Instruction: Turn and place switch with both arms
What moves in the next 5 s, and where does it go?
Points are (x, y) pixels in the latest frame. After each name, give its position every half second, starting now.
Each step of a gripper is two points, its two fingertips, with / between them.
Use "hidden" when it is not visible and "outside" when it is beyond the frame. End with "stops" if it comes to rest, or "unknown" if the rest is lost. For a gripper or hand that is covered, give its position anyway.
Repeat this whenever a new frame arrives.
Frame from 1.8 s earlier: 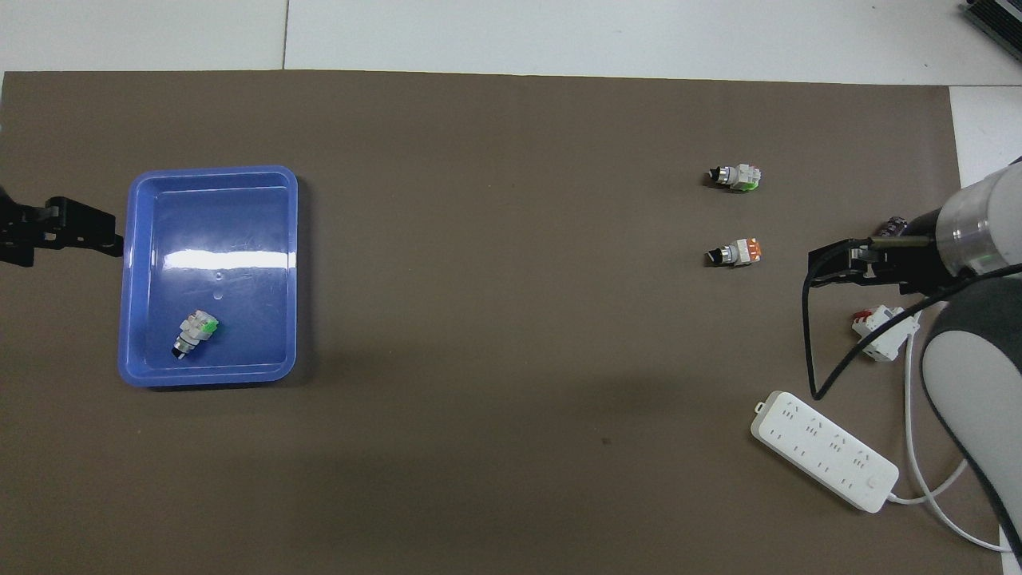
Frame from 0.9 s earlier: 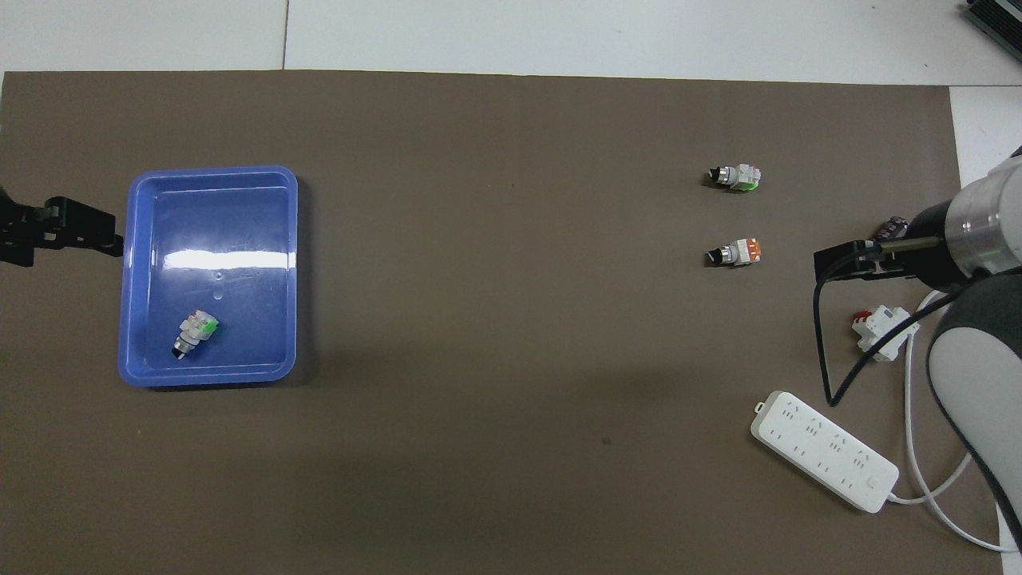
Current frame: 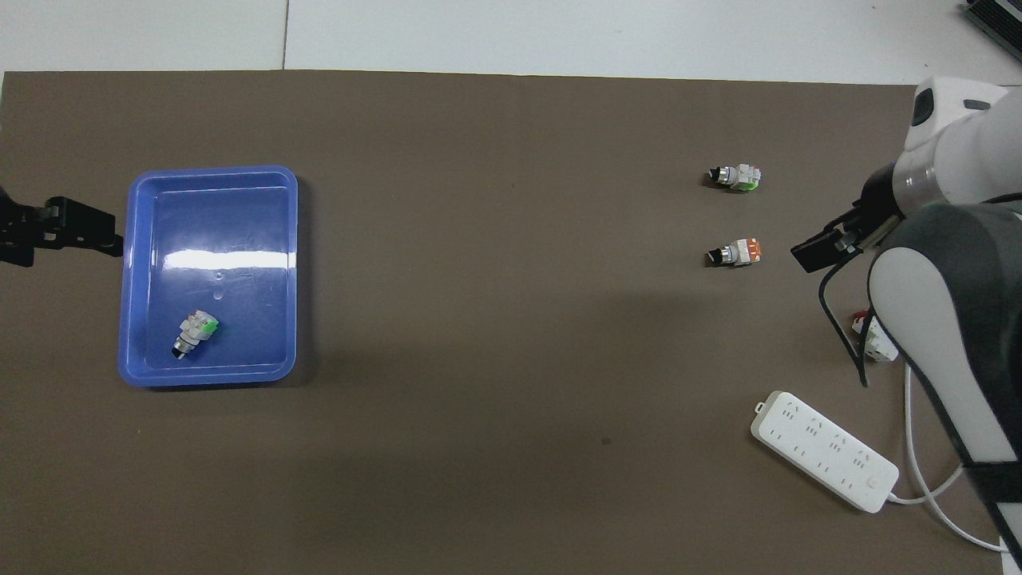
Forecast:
white switch with orange end and black knob: (735, 252) (735, 252) (735, 252) (735, 252) (735, 252) (735, 252) (735, 252) (735, 252) (726, 254) (714, 245) (690, 247)
robot's right gripper: (843, 189)/(800, 243) (802, 167)/(797, 231) (768, 175)/(780, 233) (753, 196)/(767, 251) (732, 223)/(750, 273) (729, 232)/(746, 278) (737, 235)/(748, 276) (738, 238)/(745, 274) (727, 244)/(730, 267) (713, 233)/(717, 259) (681, 234)/(685, 263)

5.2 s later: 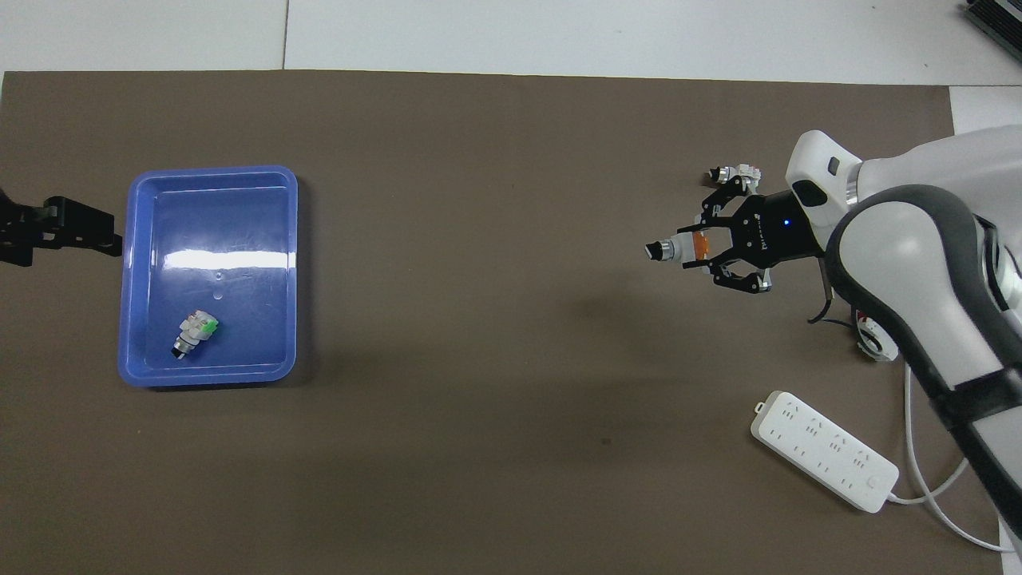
white switch with orange end and black knob: (680, 248) (600, 289) (535, 296) stops
robot's left gripper: (119, 245)/(33, 254) (193, 260)/(112, 263) (389, 286)/(334, 306) (454, 272)/(434, 293) (490, 278)/(479, 290) (497, 276)/(488, 288) (496, 283)/(488, 293) (499, 286)/(492, 295) stops
robot's right gripper: (667, 236)/(671, 266) (602, 272)/(606, 307) (542, 278)/(542, 315) stops

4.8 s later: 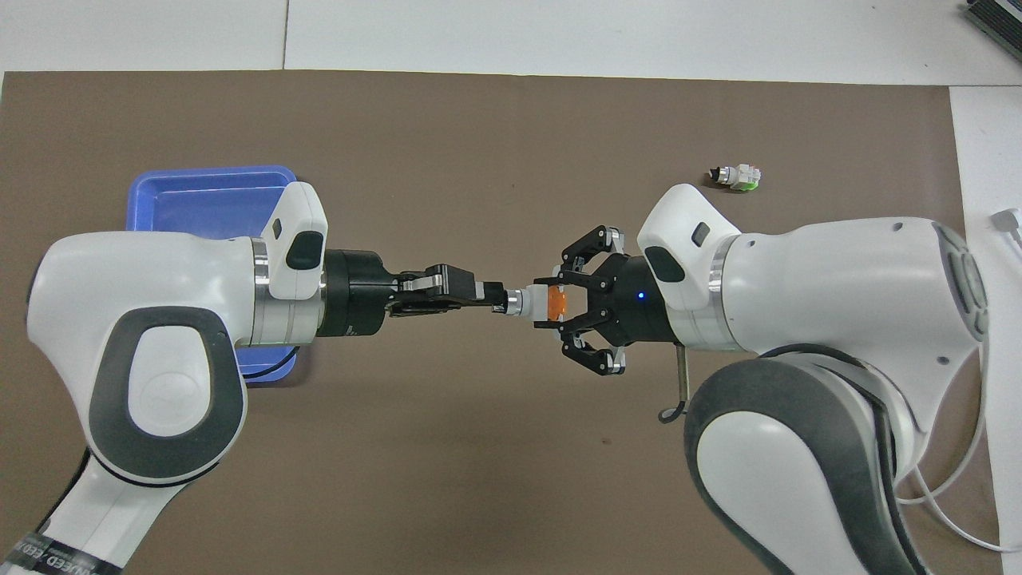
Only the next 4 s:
white switch with orange end and black knob: (533, 302) (533, 306) (530, 314) (528, 317) (517, 320) (488, 318) (350, 281) (143, 281) (166, 276)
robot's left gripper: (500, 290)/(495, 291) (500, 300)/(495, 297) (494, 311)/(490, 305) (492, 314)/(488, 308) (491, 314)/(487, 308) (465, 319)/(460, 314) (276, 276)/(270, 273) (116, 281)/(108, 279) (118, 282)/(86, 277)
robot's right gripper: (540, 284)/(540, 320) (539, 291)/(539, 326) (534, 297)/(534, 333) (532, 299)/(533, 335) (533, 297)/(533, 334) (556, 246)/(553, 329) (625, 211)/(622, 292) (693, 193)/(671, 269) (748, 192)/(695, 252)

